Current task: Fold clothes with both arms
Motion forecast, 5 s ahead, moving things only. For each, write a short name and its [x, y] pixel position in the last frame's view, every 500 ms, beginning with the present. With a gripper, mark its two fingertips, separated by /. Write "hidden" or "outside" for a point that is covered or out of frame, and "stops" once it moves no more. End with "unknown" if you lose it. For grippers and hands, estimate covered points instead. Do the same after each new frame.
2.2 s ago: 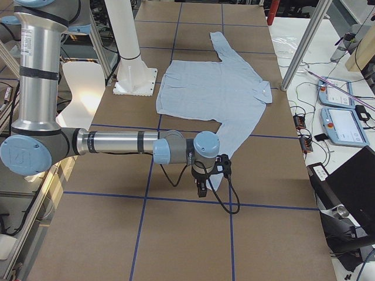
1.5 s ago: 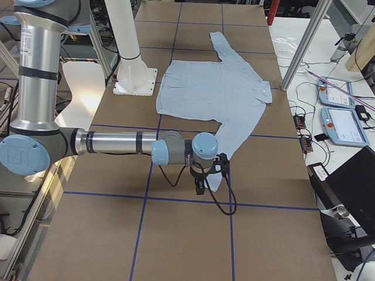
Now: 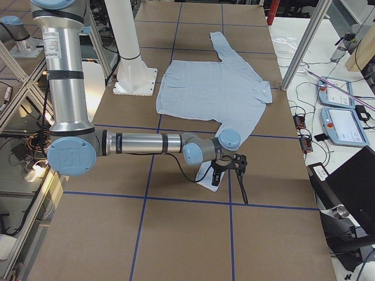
robot's right gripper: [217, 171]/[215, 185] [218, 179]/[216, 193] [217, 178]/[215, 191] [217, 180]/[214, 192] [216, 182]/[213, 192] [215, 185]/[215, 186] [220, 163]/[220, 163] [220, 121]/[220, 121] [228, 81]/[228, 81] [228, 65]/[228, 65] [229, 65]/[227, 66]

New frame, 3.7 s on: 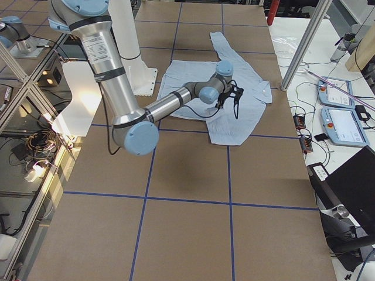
robot's left gripper: outside outside outside outside/[215, 2] [221, 15]/[219, 19] [221, 28]/[220, 32] [219, 32]/[219, 35] stops
robot's right gripper: [222, 105]/[222, 105] [229, 71]/[229, 71] [229, 65]/[228, 65] [229, 61]/[225, 66] [230, 56]/[222, 65] [228, 62]/[220, 72] stops

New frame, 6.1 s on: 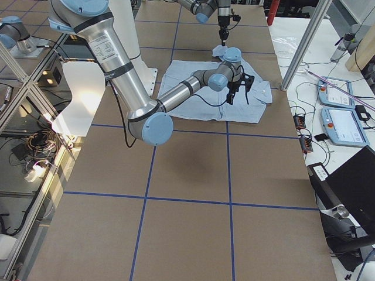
robot's left gripper: [223, 46]/[223, 46] [224, 63]/[224, 63] [222, 75]/[222, 75] [219, 78]/[221, 78] [211, 64]/[213, 64] [215, 56]/[215, 57] [216, 55]/[216, 56] [216, 55]/[216, 57] [216, 55]/[216, 57] [216, 55]/[216, 57] [207, 56]/[208, 58]
robot's right gripper: [236, 92]/[231, 103] [241, 108]/[237, 121] [241, 112]/[237, 124] [239, 111]/[236, 123] [220, 99]/[214, 111] [183, 99]/[176, 108] [168, 106]/[160, 114] [166, 109]/[160, 114] [162, 111]/[161, 112] stops

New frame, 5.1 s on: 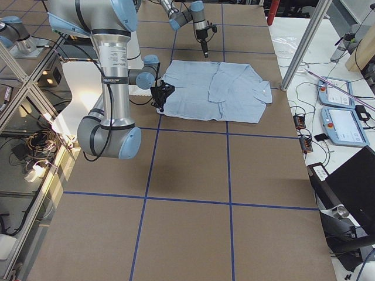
light blue long-sleeved shirt: [214, 91] [214, 91] [214, 91] [214, 91] [214, 91] [213, 90] [213, 90] [207, 88] [207, 88] [210, 88] [216, 88]
robot's left gripper: [205, 56]/[206, 58] [181, 60]/[183, 63] [173, 60]/[174, 64] [172, 60]/[174, 64] [173, 60]/[174, 64] [173, 62]/[174, 62] [173, 58]/[173, 58] [164, 52]/[164, 52] [163, 47]/[163, 47] [182, 40]/[182, 40] [198, 39]/[199, 39]
robot's right gripper: [162, 112]/[162, 112] [162, 111]/[162, 112] [162, 111]/[162, 111] [162, 110]/[162, 110] [162, 110]/[162, 110] [162, 109]/[162, 110] [162, 108]/[162, 108] [155, 105]/[155, 105] [156, 100]/[156, 100] [176, 92]/[176, 92] [193, 91]/[193, 92]

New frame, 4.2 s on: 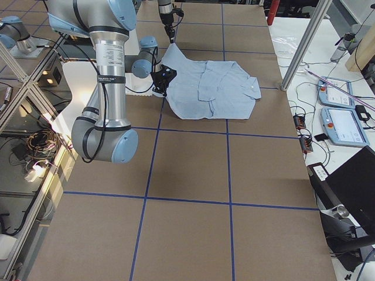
light blue long-sleeved shirt: [207, 88] [213, 88] [219, 88] [223, 88] [227, 88] stops
robot's left gripper: [171, 44]/[172, 44] [190, 39]/[190, 39] [207, 41]/[207, 42] [227, 50]/[227, 50] [236, 54]/[236, 54] [238, 58]/[238, 58] [238, 59]/[238, 59] [238, 60]/[238, 60] [238, 59]/[240, 60] stops
robot's right gripper: [164, 97]/[164, 97] [184, 90]/[183, 90] [202, 94]/[202, 94] [222, 101]/[222, 101] [239, 109]/[238, 109] [244, 114]/[243, 114] [245, 115]/[245, 115] [244, 115]/[244, 115] [246, 110]/[241, 115] [226, 105]/[218, 115] [214, 110]/[204, 118]

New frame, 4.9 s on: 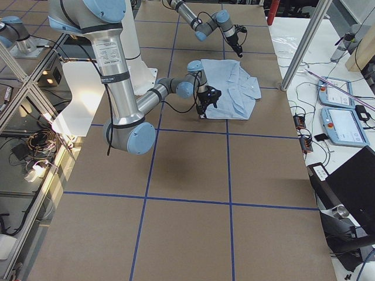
light blue long-sleeved shirt: [228, 90] [228, 90] [228, 90] [228, 90] [211, 96] [194, 101] [178, 104] stops
robot's left gripper: [240, 57]/[241, 58] [240, 57]/[242, 57] [240, 56]/[242, 57] [240, 56]/[242, 57] [240, 55]/[242, 56] [233, 53]/[234, 53] [221, 52]/[223, 52] [204, 58]/[207, 58] [195, 64]/[198, 65] [190, 72]/[194, 73] [193, 73]/[193, 73]
robot's right gripper: [215, 109]/[205, 118] [210, 115]/[202, 121] [206, 116]/[201, 120] [202, 115]/[202, 115] [185, 112]/[185, 112] [146, 107]/[146, 107] [125, 103]/[122, 105] [160, 95]/[149, 103] [199, 94]/[189, 104] [207, 98]/[198, 108] [209, 99]/[199, 109]

